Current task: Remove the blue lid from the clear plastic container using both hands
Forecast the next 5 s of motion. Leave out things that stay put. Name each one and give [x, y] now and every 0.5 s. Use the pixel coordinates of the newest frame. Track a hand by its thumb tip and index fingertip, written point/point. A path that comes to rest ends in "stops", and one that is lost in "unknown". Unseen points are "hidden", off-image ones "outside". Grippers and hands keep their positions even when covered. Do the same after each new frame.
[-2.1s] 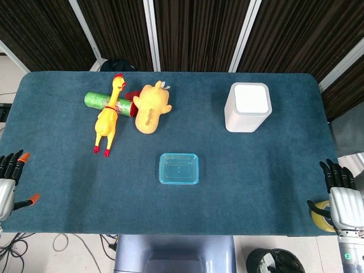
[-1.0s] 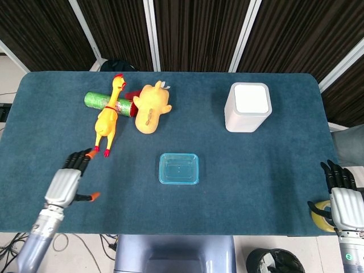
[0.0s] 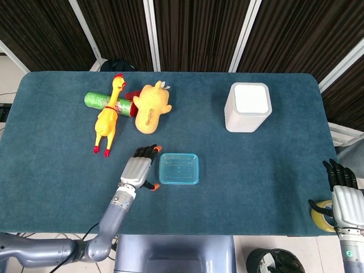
blue plastic lid: [179, 168] [181, 168] [187, 166] [187, 167] [193, 175] [194, 184] stops
clear plastic container: [179, 169] [181, 168] [187, 167] [187, 168] [193, 175] [194, 184] stops
left robot hand: [159, 185]/[162, 147] [172, 185]/[176, 148] [186, 183]/[191, 149] [182, 183]/[195, 151] [185, 189]/[200, 158] [184, 197]/[203, 167] [185, 197]/[204, 167] stops
right robot hand: [309, 200]/[324, 162] [309, 200]/[325, 161] [308, 200]/[322, 162] [303, 200]/[315, 160] [267, 201]/[268, 162] [238, 207]/[235, 169] [221, 210]/[218, 173] [210, 208]/[210, 171] [208, 205]/[210, 168] [206, 203]/[209, 166] [205, 203]/[210, 165]

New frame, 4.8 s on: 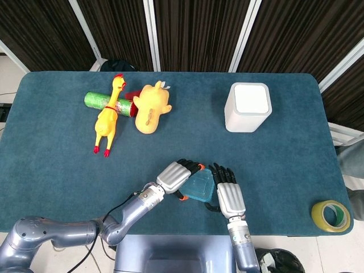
right robot hand: [205, 203]/[209, 165] [205, 203]/[211, 164] [205, 201]/[211, 162] [205, 200]/[211, 160] [204, 197]/[212, 157] [201, 193]/[212, 154] [205, 198]/[212, 160] [208, 200]/[209, 167] [208, 200]/[208, 177] [208, 200]/[207, 181] [209, 199]/[208, 183]

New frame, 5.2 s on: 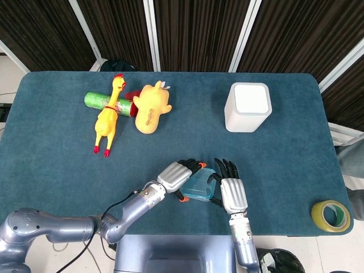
blue plastic lid: [197, 183] [197, 183] [197, 182] [197, 181] [198, 178] [201, 174] [207, 166] [222, 152] [254, 151] [266, 163] [266, 174]
left robot hand: [188, 198]/[206, 165] [187, 199]/[205, 165] [186, 198]/[205, 165] [186, 198]/[205, 164] [187, 194]/[206, 159] [187, 190]/[205, 153] [188, 186]/[205, 148] [187, 181]/[203, 142] [172, 172]/[185, 129] [150, 168]/[157, 123] [133, 173]/[136, 128]
right robot hand: [209, 198]/[208, 183] [209, 198]/[208, 184] [209, 198]/[208, 188] [209, 197]/[208, 191] [210, 192]/[210, 186] [214, 187]/[215, 182] [216, 181]/[216, 177] [232, 167]/[232, 163] [264, 164]/[264, 161] [278, 172]/[278, 161] [287, 184]/[290, 150]

